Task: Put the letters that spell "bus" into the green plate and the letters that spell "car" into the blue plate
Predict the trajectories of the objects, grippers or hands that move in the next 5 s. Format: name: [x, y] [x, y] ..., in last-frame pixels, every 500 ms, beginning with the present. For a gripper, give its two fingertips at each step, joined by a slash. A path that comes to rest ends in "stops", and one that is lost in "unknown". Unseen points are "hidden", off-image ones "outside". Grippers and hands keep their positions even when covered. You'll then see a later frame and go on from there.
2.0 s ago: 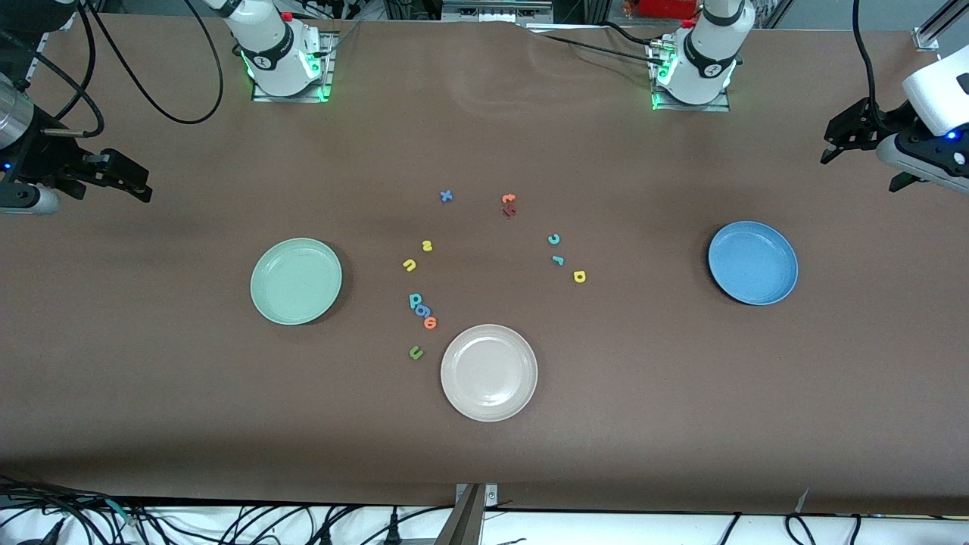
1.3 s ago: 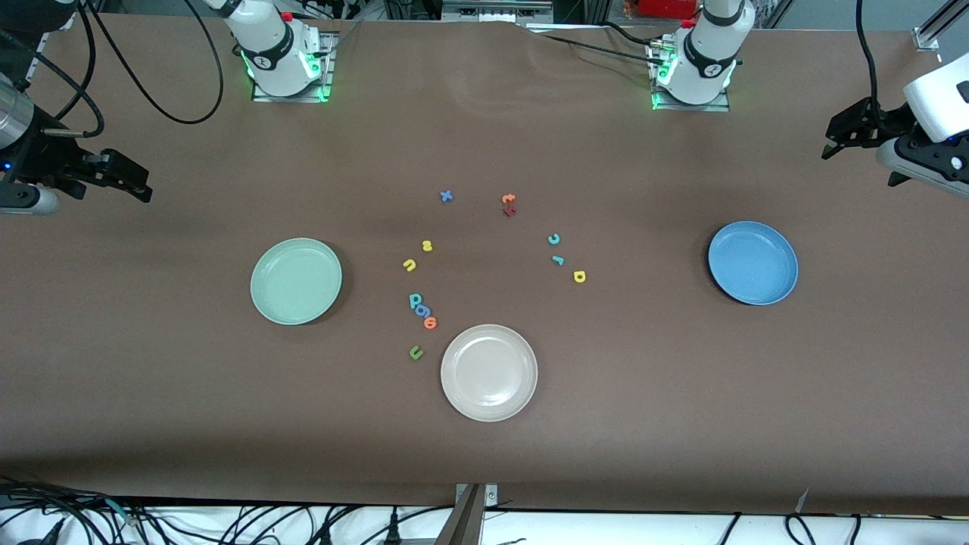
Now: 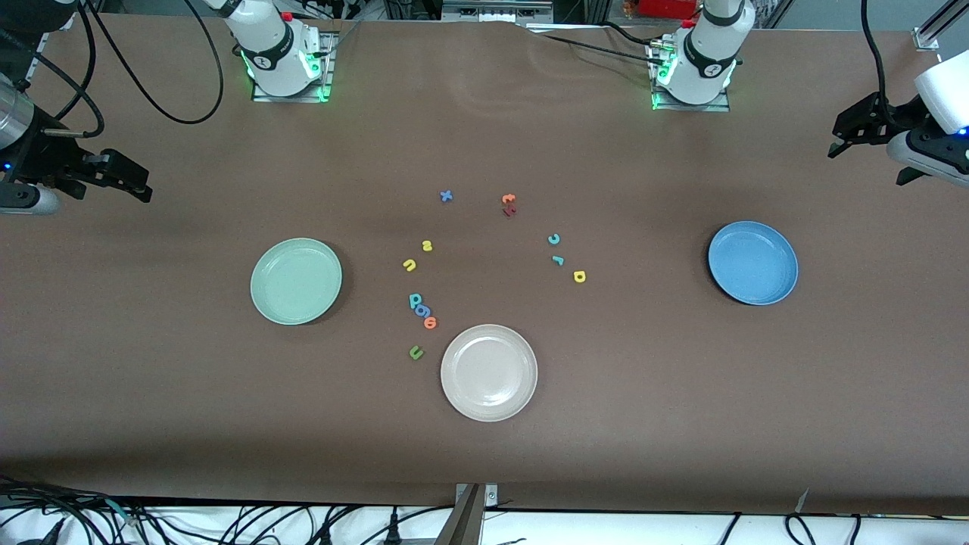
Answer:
robot's right gripper: [86, 194]/[147, 197] [86, 194]/[147, 197] [86, 194]/[147, 197] [87, 193]/[148, 196] [87, 193]/[148, 196] [87, 193]/[148, 196] [87, 193]/[148, 196] [90, 193]/[150, 196] [152, 197]/[211, 193] [273, 224]/[324, 223] [366, 223]/[410, 235]

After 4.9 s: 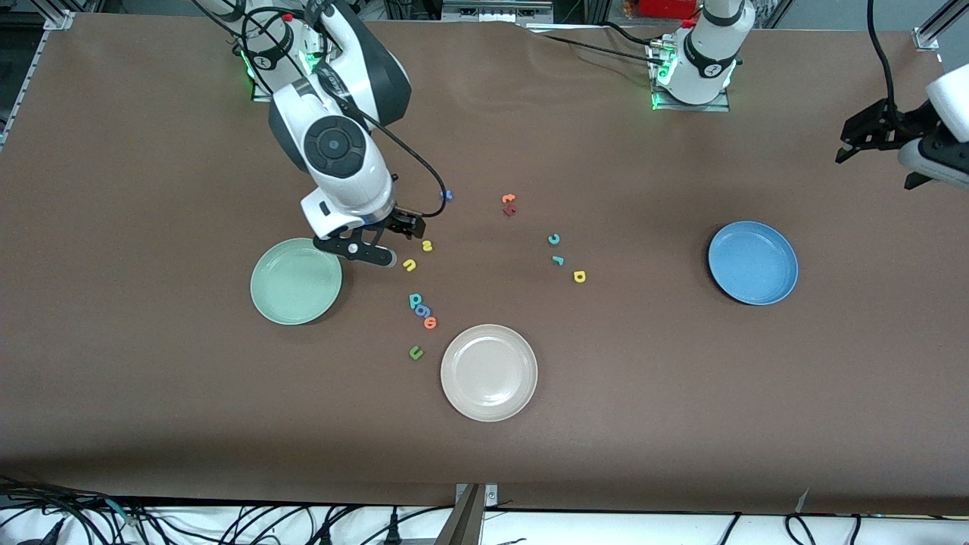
robot's left gripper: [840, 157]/[904, 181] [838, 182]/[896, 202] [784, 211]/[833, 231] [672, 223]/[718, 235] [596, 234]/[636, 243] [567, 254]/[598, 259] [567, 259]/[594, 263] [571, 275]/[599, 278] [568, 275]/[596, 278] [573, 278]/[585, 279] [621, 295]/[632, 298]
robot's right gripper: [361, 223]/[406, 234] [394, 232]/[433, 246] [410, 242]/[437, 254] [413, 242]/[435, 251] [415, 244]/[431, 251] [415, 244]/[431, 251] [417, 246]/[431, 252] [418, 249]/[429, 254] [357, 261]/[370, 265] [299, 272]/[312, 275] [297, 273]/[337, 279]

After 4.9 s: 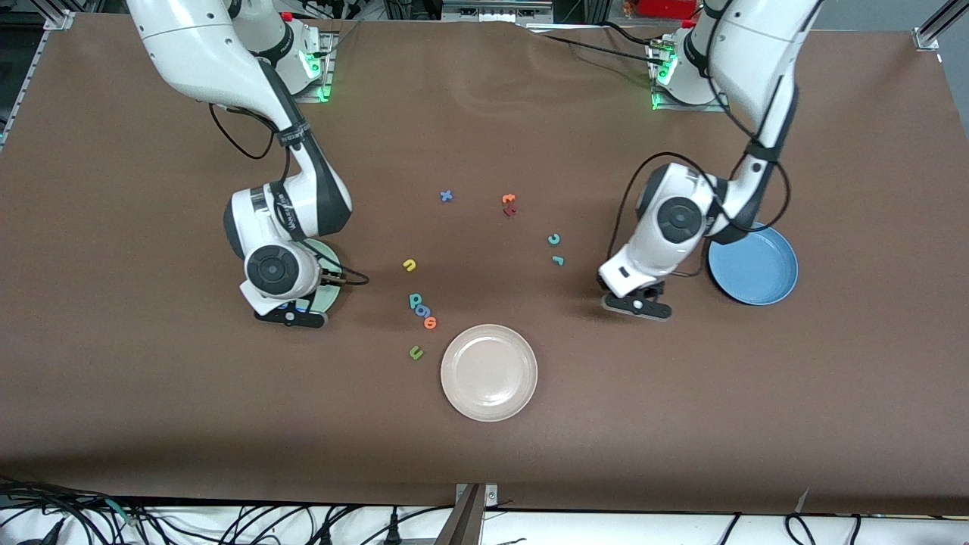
teal letter b: [415, 300] [415, 300] [415, 300] [415, 300] [415, 300] hidden hidden hidden hidden [283, 282] [283, 282]
robot's left gripper: [610, 294]/[622, 296] [687, 296]/[699, 301] [726, 285]/[737, 290] [751, 274]/[761, 280] [755, 266]/[770, 273] [732, 272]/[762, 287] [646, 261]/[678, 270] [577, 236]/[608, 236] [547, 247]/[575, 239] [542, 250]/[570, 246] [543, 251]/[571, 251]
robot's right gripper: [291, 272]/[328, 278] [362, 285]/[393, 284] [403, 294]/[430, 292] [406, 295]/[424, 292] [410, 299]/[422, 297] [406, 297]/[417, 295] [338, 287]/[351, 286] [273, 284]/[285, 282] [273, 283]/[300, 280] [336, 266]/[376, 275] [393, 254]/[423, 273]

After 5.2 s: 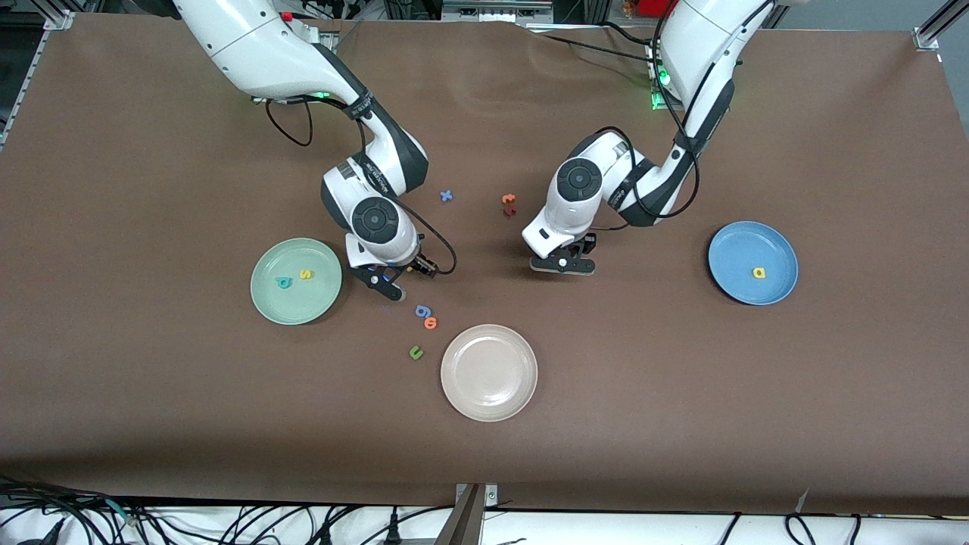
robot's left gripper: [542, 251]/[570, 253] [543, 250]/[570, 259] [550, 253]/[574, 263] [550, 256]/[566, 263] [560, 264]/[571, 269] [651, 290]/[663, 297] [723, 285]/[733, 293] [731, 269]/[741, 278] [722, 264]/[745, 283] [659, 257]/[686, 271] [587, 239]/[616, 247]
robot's right gripper: [396, 252]/[424, 270] [395, 258]/[417, 273] [401, 265]/[410, 271] [357, 271]/[368, 276] [305, 271]/[317, 275] [306, 265]/[323, 272] [282, 260]/[322, 278] [219, 225]/[271, 237] [141, 189]/[198, 201] [100, 203]/[157, 206] [95, 196]/[153, 198]

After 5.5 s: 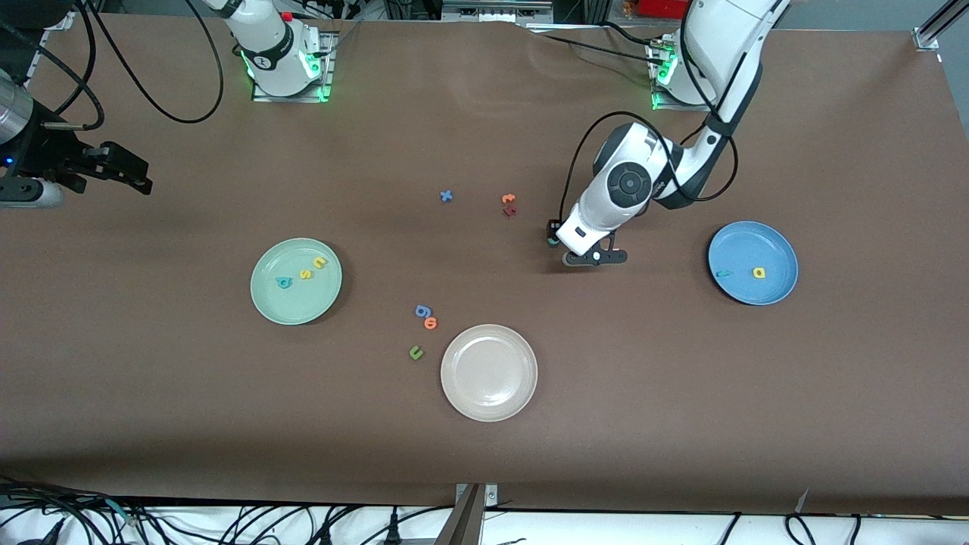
robot's left gripper: [556, 237]/[584, 236] [548, 242]/[574, 233] [539, 240]/[564, 229] [540, 238]/[560, 230] [545, 238]/[555, 235] [594, 251]/[605, 250] [661, 263]/[673, 265] [720, 267]/[731, 272] [749, 264]/[759, 270] [740, 261]/[753, 269] [755, 260]/[791, 283]

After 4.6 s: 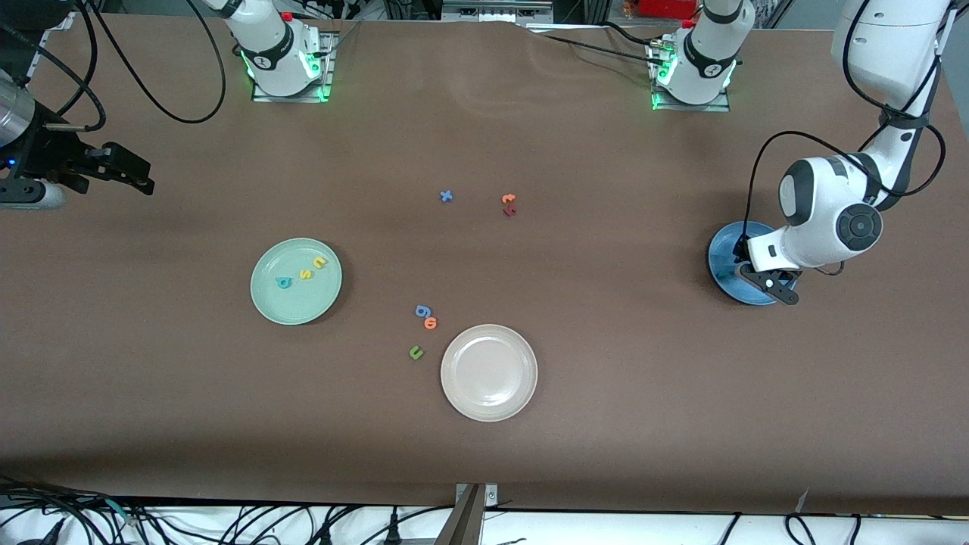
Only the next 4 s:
robot's left gripper: [739, 260]/[754, 270] [760, 260]/[798, 283] [827, 244]/[880, 267] [889, 232]/[961, 255] [879, 225]/[946, 234] [847, 228]/[906, 233] [838, 225]/[895, 230] [835, 184]/[894, 189] [819, 168]/[877, 175]

